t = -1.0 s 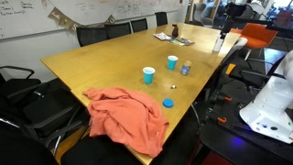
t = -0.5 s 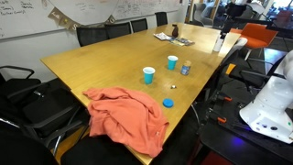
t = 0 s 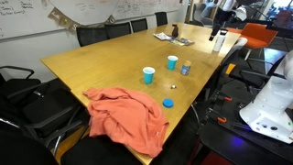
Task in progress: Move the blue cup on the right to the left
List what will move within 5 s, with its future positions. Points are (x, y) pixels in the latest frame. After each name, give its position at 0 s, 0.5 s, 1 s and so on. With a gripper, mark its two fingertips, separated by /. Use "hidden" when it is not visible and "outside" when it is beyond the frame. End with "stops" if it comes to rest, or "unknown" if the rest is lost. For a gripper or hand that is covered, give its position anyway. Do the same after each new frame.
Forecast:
gripper: (212, 35)/(210, 40) (198, 37)/(196, 42) (188, 40)/(185, 45) (183, 45)/(180, 50) (179, 48)/(176, 53) (178, 49)/(175, 53) (173, 54)/(170, 59) (173, 59)/(170, 63) (172, 62)/(170, 64) (171, 63)/(171, 63) (169, 61)/(169, 61)

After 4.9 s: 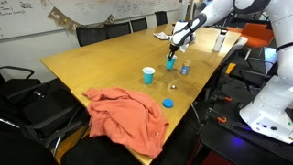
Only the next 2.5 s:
blue plastic cup: (171, 61) (169, 63) (169, 68) (170, 72) (171, 74) (171, 75)
gripper: (170, 61)/(170, 61) (168, 63)/(168, 63) (170, 69)/(170, 70) (171, 73)/(171, 74) (171, 72)/(172, 75) (170, 66)/(171, 73)

